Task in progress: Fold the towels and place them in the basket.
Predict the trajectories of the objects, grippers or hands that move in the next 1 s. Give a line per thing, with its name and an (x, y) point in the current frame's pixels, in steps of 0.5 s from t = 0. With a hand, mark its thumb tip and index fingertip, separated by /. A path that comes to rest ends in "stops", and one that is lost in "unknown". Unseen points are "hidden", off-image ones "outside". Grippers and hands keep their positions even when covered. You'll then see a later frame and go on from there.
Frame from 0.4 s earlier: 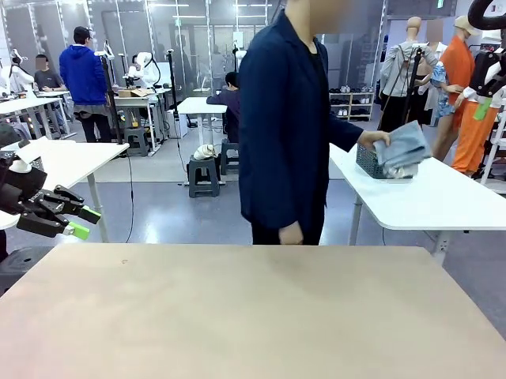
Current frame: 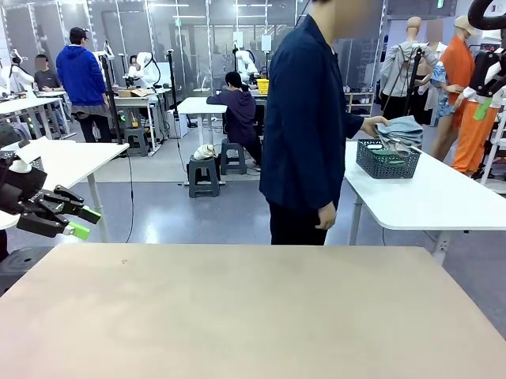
folded blue-gray towels: (399, 134) (390, 156) (390, 156)
hand on the right: (389, 125)/(384, 132) (379, 150)/(383, 151) (391, 131)/(395, 126)

